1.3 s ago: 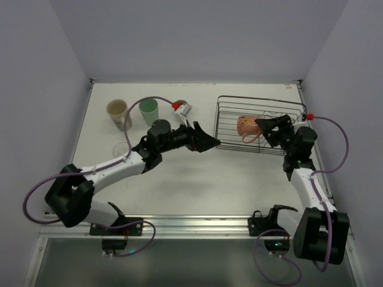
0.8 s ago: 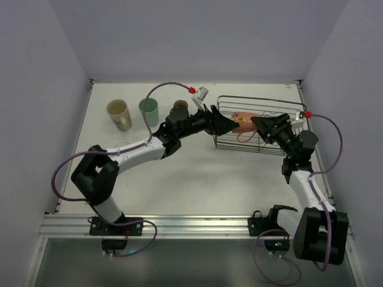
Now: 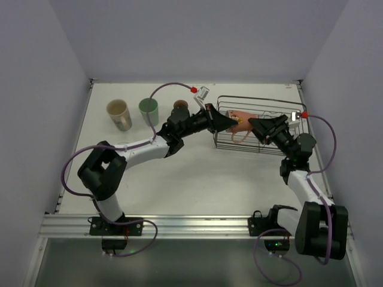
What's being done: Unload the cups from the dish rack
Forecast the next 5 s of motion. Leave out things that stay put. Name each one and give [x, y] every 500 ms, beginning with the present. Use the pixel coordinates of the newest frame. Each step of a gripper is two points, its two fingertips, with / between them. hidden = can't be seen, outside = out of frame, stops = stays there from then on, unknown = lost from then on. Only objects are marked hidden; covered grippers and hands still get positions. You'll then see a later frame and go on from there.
pink floral mug: [242, 123] [218, 123] [176, 137] [151, 146] stops
small clear glass: hidden hidden hidden hidden hidden hidden hidden [292, 142] [292, 142] [266, 135] [239, 127]
robot's left gripper: [237, 122]/[237, 122] [219, 119]/[219, 119] [167, 140]/[167, 140] [158, 150]/[159, 150] [155, 143]/[166, 146] [152, 126]/[168, 130] [162, 143]/[173, 155] [162, 153]/[172, 168] [163, 152]/[174, 166] [165, 151]/[176, 164] [196, 147]/[204, 156]
robot's right gripper: [250, 119]/[249, 125] [245, 122]/[246, 128] [245, 127]/[251, 132] [242, 130]/[250, 134] [242, 129]/[250, 134] [259, 122]/[270, 128] [288, 132]/[299, 141] [291, 129]/[305, 140] [290, 136]/[299, 142] [297, 115]/[306, 122] [240, 126]/[245, 129]

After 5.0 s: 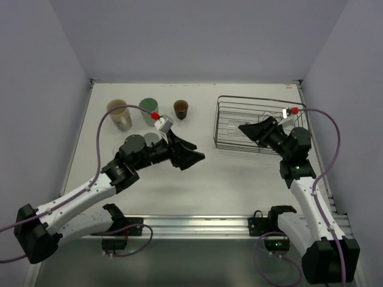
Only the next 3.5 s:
small clear glass: [238, 127] [229, 133] [224, 134] [211, 129] hidden hidden hidden [181, 147]
robot's left gripper: [197, 147]/[204, 156] [218, 139]/[224, 145] [224, 139]/[224, 140] [211, 136]/[212, 136] [194, 139]/[194, 139] [187, 150]/[188, 150] [178, 145]/[191, 153] [168, 106]/[191, 114]
robot's right gripper: [240, 126]/[244, 129] [232, 135]/[233, 135] [229, 138]/[229, 139] [225, 141]/[227, 141] [231, 139]/[240, 139] [232, 144]/[244, 146] [234, 145]/[246, 146] [248, 136]/[262, 136]

